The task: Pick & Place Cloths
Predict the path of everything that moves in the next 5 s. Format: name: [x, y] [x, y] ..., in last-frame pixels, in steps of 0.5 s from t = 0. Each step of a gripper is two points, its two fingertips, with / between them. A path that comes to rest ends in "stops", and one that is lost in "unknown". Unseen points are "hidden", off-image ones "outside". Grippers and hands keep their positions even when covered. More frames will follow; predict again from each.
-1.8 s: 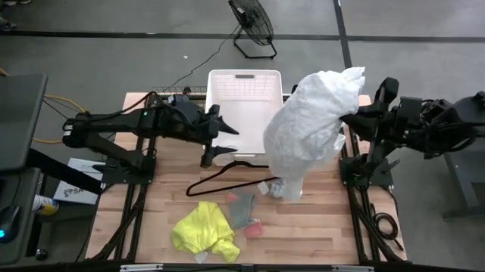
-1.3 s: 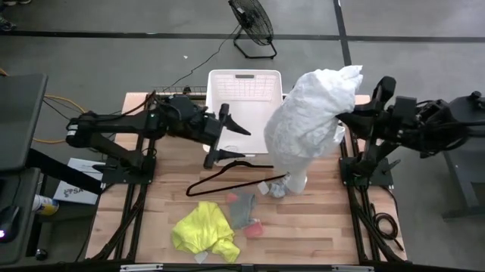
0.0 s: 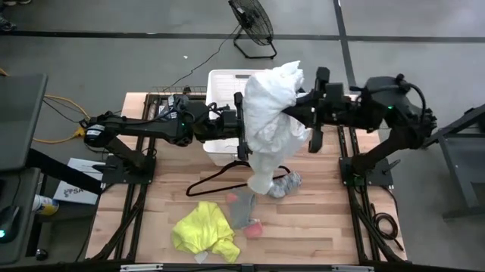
white garment: [273, 123] [271, 125] [261, 124] [245, 122] [230, 105] [224, 96] [228, 86] [233, 86] [236, 99] [239, 112] [239, 118]
robot's left gripper: [272, 109]/[275, 137] [274, 115]/[275, 126] [267, 119]/[268, 119] [249, 112]/[249, 113] [228, 88]/[228, 89] [226, 87]/[226, 87] [226, 48]/[226, 49] [238, 59]/[238, 60] [242, 79]/[242, 79] [241, 95]/[241, 96] [236, 104]/[236, 104]
robot's right gripper: [279, 106]/[279, 106] [275, 105]/[275, 105] [275, 106]/[275, 105] [287, 96]/[291, 85] [305, 99]/[311, 87] [306, 105]/[312, 92] [306, 105]/[312, 93] stops

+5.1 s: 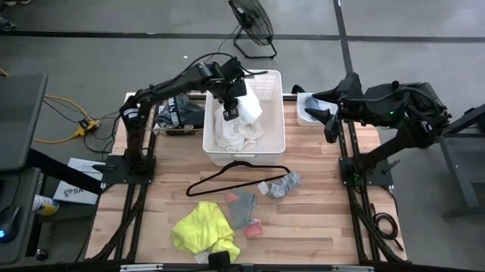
robot's left gripper: [236, 105]/[237, 106] [238, 107]/[238, 108] [235, 104]/[237, 112] [226, 100]/[227, 110] [210, 116]/[211, 128] [202, 144]/[202, 156] [201, 162]/[201, 174] [207, 167]/[207, 179] [206, 178]/[204, 189] [196, 171]/[193, 182] [194, 170]/[191, 181]
robot's right gripper: [305, 109]/[312, 97] [305, 110]/[312, 98] [305, 110]/[312, 98] [306, 112]/[313, 100] [301, 129]/[308, 118] [280, 158]/[288, 147] [277, 177]/[285, 167] [290, 185]/[299, 177] [292, 189]/[301, 182] [294, 185]/[303, 180] [295, 181]/[305, 178]

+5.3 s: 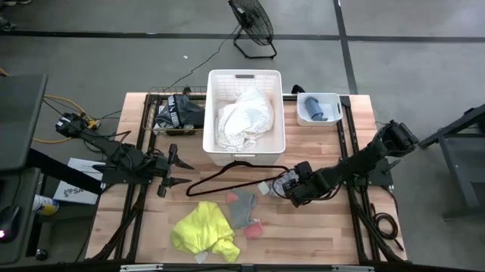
gray-blue striped socks: [284, 185] [285, 186] [286, 187] [289, 174] [296, 152] [311, 123] [324, 110] [330, 108] [332, 112] stops
robot's right gripper: [292, 182]/[302, 179] [294, 180]/[300, 178] [298, 183]/[298, 183] [295, 176]/[295, 176] [301, 152]/[301, 152] [316, 125]/[316, 124] [328, 107]/[328, 107] [331, 106]/[331, 106] [330, 109]/[330, 109] [327, 111]/[331, 111] [320, 112]/[331, 111]

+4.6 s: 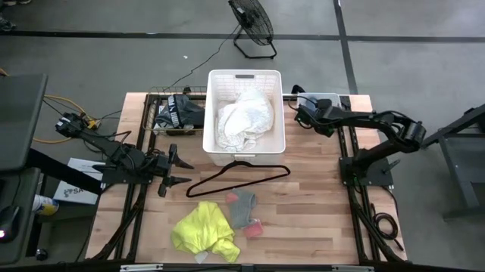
robot's right gripper: [326, 112]/[332, 112] [317, 112]/[328, 111] [299, 128]/[308, 123] [283, 164]/[288, 155] [275, 198]/[275, 186] [262, 221]/[259, 208] [253, 231]/[248, 220] [252, 228]/[247, 217] [247, 230]/[241, 220] [247, 218]/[241, 209] [250, 213]/[247, 203]

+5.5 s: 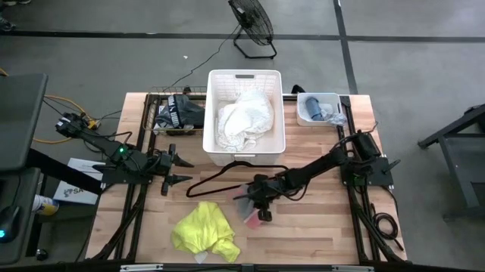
gray and pink socks: [248, 206] [253, 207] [255, 208] [254, 200] [256, 174] [268, 151] [287, 133] [307, 115] [320, 103] stops
robot's right gripper: [254, 206]/[254, 203] [257, 209]/[257, 209] [256, 211]/[256, 211] [257, 200]/[257, 200] [258, 179]/[258, 179] [270, 155]/[270, 155] [291, 126]/[291, 126] [303, 111]/[304, 111] [322, 104]/[322, 104] [324, 103]/[324, 103] [320, 103]/[320, 103]

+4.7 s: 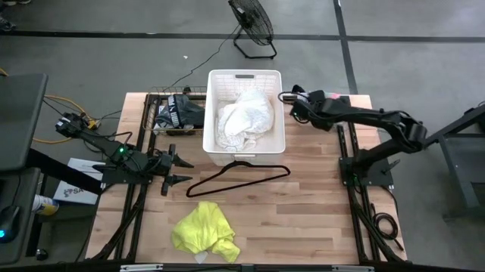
gray and pink socks: [324, 103] [318, 107] [314, 109] stops
robot's right gripper: [323, 103]/[323, 103] [322, 104]/[322, 104] [317, 108]/[318, 108] [315, 113]/[315, 113] [313, 113]/[315, 112] [316, 107]/[324, 105] [325, 120]/[332, 118] [339, 123]/[344, 121] stops

